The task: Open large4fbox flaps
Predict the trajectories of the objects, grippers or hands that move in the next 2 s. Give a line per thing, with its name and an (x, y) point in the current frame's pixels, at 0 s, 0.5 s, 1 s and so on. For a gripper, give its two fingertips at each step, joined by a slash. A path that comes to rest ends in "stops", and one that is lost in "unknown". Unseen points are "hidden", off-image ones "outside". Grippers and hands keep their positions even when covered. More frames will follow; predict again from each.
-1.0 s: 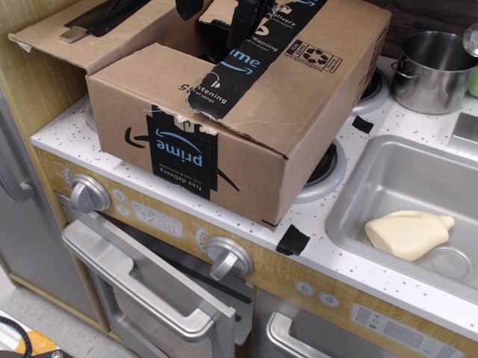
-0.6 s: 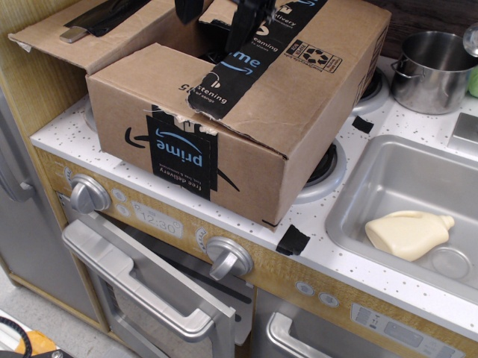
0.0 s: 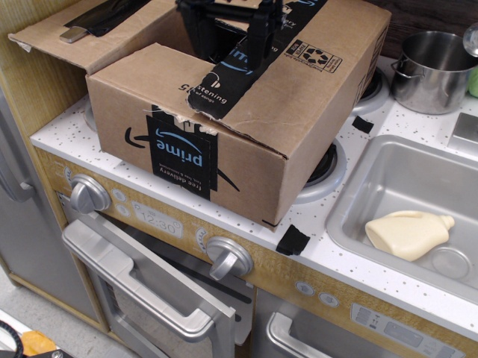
cardboard box: (224, 97) (224, 97) (224, 95) (224, 95) (238, 97)
black robot gripper: (206, 60)/(254, 70) (214, 65)/(267, 71) outside (354, 33)/(433, 16) (390, 87)/(465, 78)

